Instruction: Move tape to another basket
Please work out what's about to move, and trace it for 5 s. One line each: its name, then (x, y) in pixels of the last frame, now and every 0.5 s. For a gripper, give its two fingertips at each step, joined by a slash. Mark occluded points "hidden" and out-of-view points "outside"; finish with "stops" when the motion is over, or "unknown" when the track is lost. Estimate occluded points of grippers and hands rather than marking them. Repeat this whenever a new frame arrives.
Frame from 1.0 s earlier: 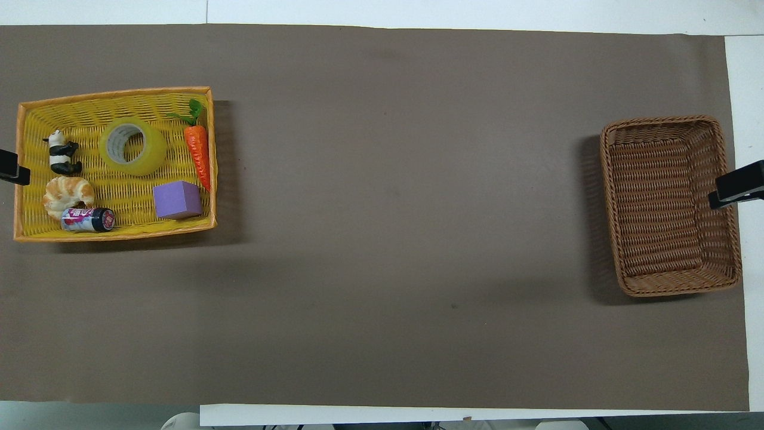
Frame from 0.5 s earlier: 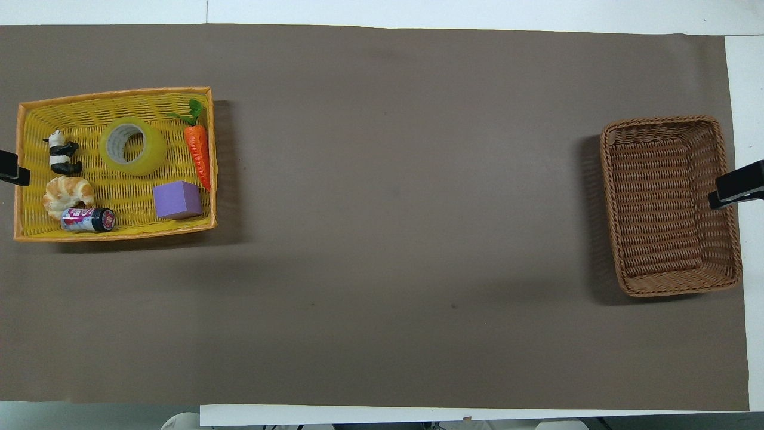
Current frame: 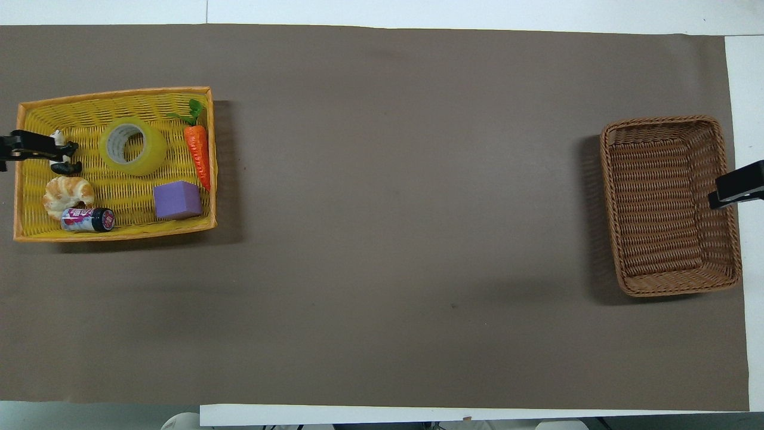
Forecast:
yellow tape roll: (132, 147) (132, 147) (132, 147) (129, 144) (150, 123) (254, 125) (332, 152) (330, 146) stops
robot's left gripper: (45, 156)/outside (106, 140)/(62, 148) (121, 153)/(90, 159) (116, 158)/(107, 160) (125, 130)/(115, 134) (291, 155)/(280, 160) (310, 161)/(299, 166) stops
robot's right gripper: outside/(715, 201) outside/(715, 201) outside/(715, 201) outside/(715, 201) outside/(715, 201) outside/(715, 201) (761, 196)/(696, 198) (586, 148)/(557, 133) (428, 147)/(407, 118) (386, 156)/(374, 122) (371, 169)/(356, 138)

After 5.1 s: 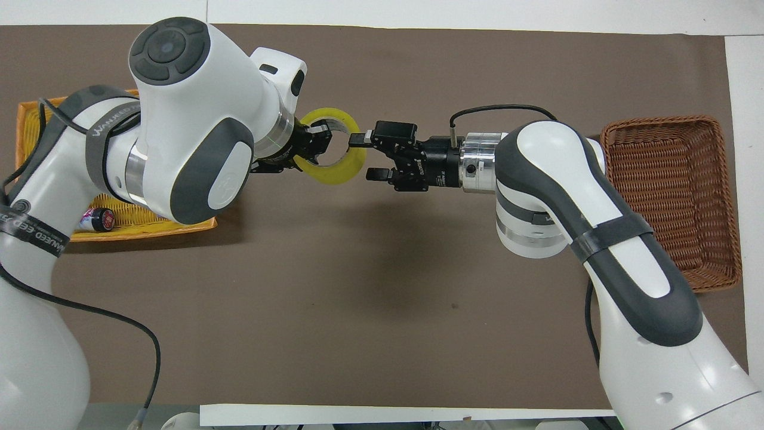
yellow tape roll: (330, 146) (329, 146) (329, 148) (343, 143) (430, 135) (589, 159) (676, 193) (672, 207) (667, 209) (672, 204) (676, 202)
robot's left gripper: (311, 158)/(300, 163) (311, 158)/(300, 163) (310, 160)/(299, 165) (319, 145)/(290, 158) (199, 100)/(149, 131) (23, 126)/outside (1, 134)/outside (35, 128)/outside (47, 134)/outside (52, 143)/outside (68, 152)/(3, 152)
robot's right gripper: (367, 172)/(352, 141) (361, 171)/(347, 146) (356, 167)/(346, 149) (357, 168)/(347, 149) (453, 154)/(446, 137) (614, 172)/(612, 160) (704, 217)/(703, 213) (689, 225)/(686, 222) (697, 221)/(692, 217) (736, 190)/(711, 200) outside/(740, 196)

